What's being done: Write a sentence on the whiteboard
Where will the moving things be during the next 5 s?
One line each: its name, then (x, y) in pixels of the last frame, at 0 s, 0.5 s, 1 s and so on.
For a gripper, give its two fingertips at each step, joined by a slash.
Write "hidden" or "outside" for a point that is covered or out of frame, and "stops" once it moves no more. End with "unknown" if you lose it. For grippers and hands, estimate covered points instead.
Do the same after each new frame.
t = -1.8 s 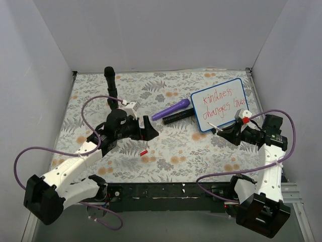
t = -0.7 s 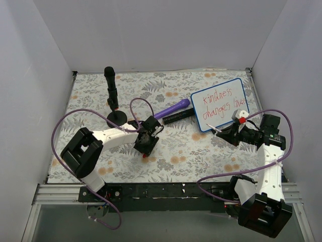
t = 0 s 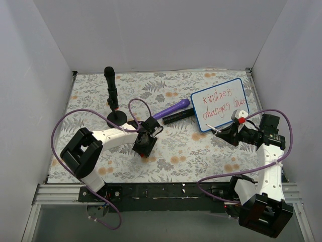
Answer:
red marker cap: (144, 153) (146, 153) (158, 153) (165, 158) (169, 161) (171, 165) (169, 166) (169, 169) stops
white marker pen: (216, 130) (215, 132) (210, 139) (205, 147) (193, 155) (187, 155) (184, 158) (182, 161) (181, 162) stops
robot's left gripper: (140, 154)/(146, 156) (143, 155)/(144, 156) (157, 154)/(158, 155) (164, 159)/(165, 159) (169, 163)/(169, 163) (170, 167)/(170, 167) (169, 168)/(169, 168) (168, 170)/(168, 171) stops
robot's right gripper: (216, 133)/(217, 132) (216, 133)/(216, 132) (210, 143)/(210, 142) (208, 149)/(208, 148) (195, 152)/(194, 151) (188, 153)/(187, 152) (186, 156)/(186, 155) (185, 159)/(185, 158) (185, 160)/(185, 159) (184, 161)/(184, 160) (183, 163)/(183, 162)

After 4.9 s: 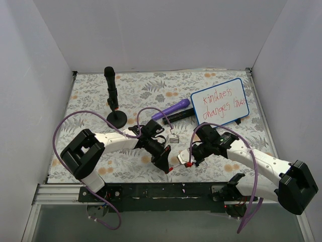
red marker cap: (170, 170) (171, 170) (173, 168) (175, 166) (175, 163) (175, 162) (175, 162) (175, 162) (177, 162) (179, 161) (177, 157)
white marker pen: (181, 163) (183, 164) (186, 164) (188, 162) (187, 160) (188, 159) (188, 159) (188, 159) (190, 159) (191, 157) (190, 155)
robot's left gripper: (169, 172)/(169, 172) (170, 172)/(170, 173) (174, 170)/(174, 170) (175, 166)/(175, 167) (174, 161)/(175, 163) (174, 160)/(176, 164) (174, 161)/(176, 164) (174, 164)/(175, 165) (176, 165)/(177, 166) (179, 163)/(180, 164) (180, 160)/(181, 161)
robot's right gripper: (183, 162)/(183, 161) (182, 164)/(182, 163) (183, 164)/(182, 163) (184, 162)/(184, 161) (184, 159)/(184, 158) (185, 160)/(185, 159) (184, 160)/(184, 159) (185, 160)/(184, 159) (185, 161)/(185, 160) (187, 160)/(187, 159) (189, 158)/(189, 157)

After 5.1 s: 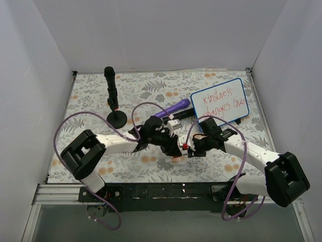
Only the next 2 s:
red marker cap: (177, 156) (179, 151) (180, 149) stops
robot's left gripper: (180, 152)/(182, 155) (156, 125)/(168, 137) (142, 131)/(156, 139) (133, 129)/(149, 134) (124, 127)/(141, 132)
robot's right gripper: (188, 155)/(188, 154) (189, 151)/(189, 149) (199, 145)/(201, 135) (220, 119)/(235, 108) (231, 112)/(250, 107)

